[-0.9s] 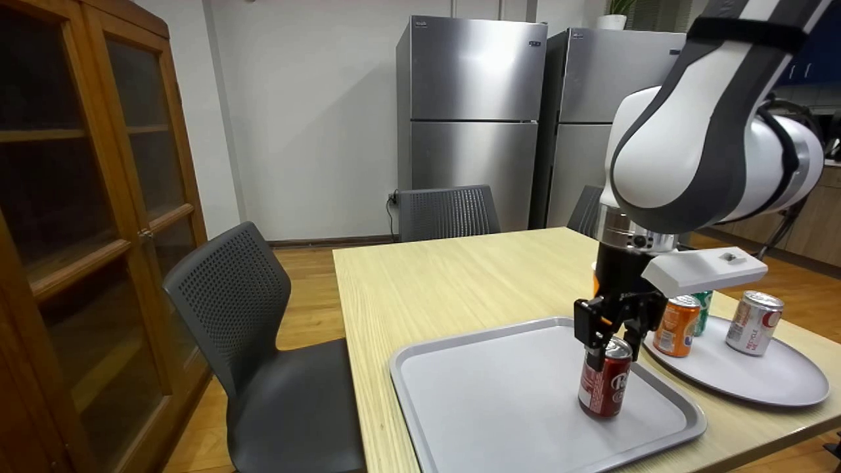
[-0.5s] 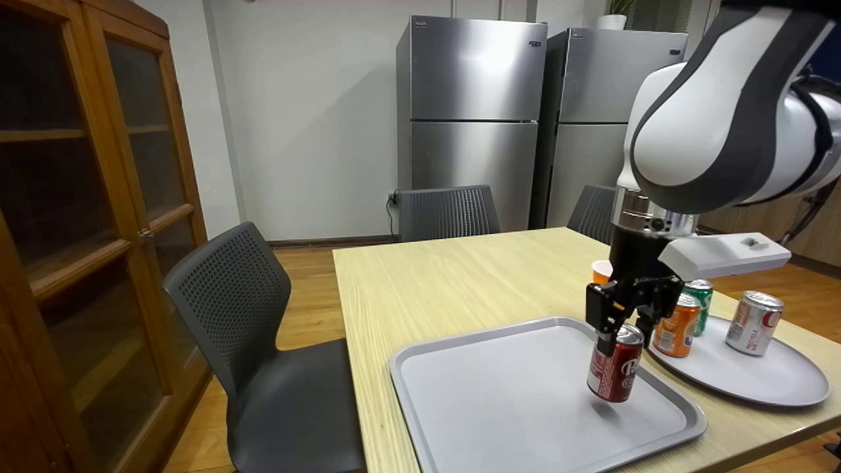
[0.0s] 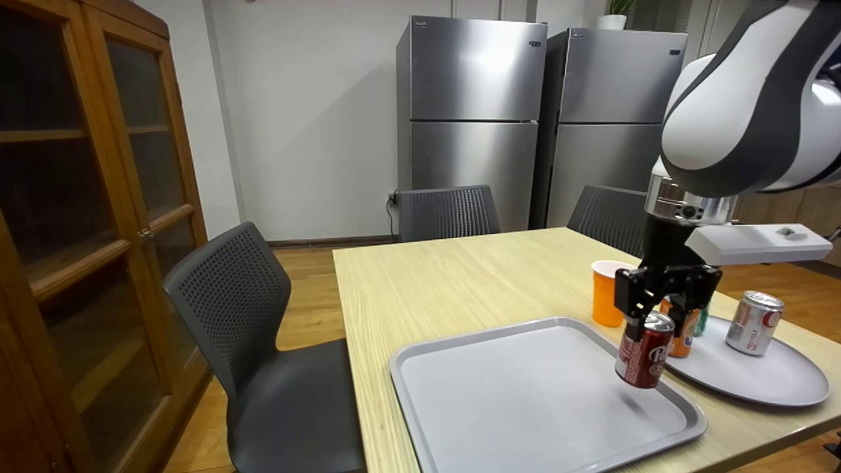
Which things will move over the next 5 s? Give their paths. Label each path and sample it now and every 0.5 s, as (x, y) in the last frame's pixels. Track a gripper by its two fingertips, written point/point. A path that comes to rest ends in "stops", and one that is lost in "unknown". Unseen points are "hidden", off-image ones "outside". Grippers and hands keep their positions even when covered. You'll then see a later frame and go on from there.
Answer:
dark red Dr Pepper can: (644, 349) (690, 349) (735, 349) (764, 354) (770, 347) (766, 344) (762, 344) (760, 349) stops
gripper: (668, 332)/(635, 338) (719, 331)/(681, 332) (766, 335)/(723, 334) (798, 343)/(751, 340) (802, 334)/(756, 331) (796, 333)/(752, 330) (791, 332)/(747, 330) (796, 333)/(741, 331) (794, 302)/(731, 300) (781, 253)/(723, 256) (736, 225)/(682, 230)

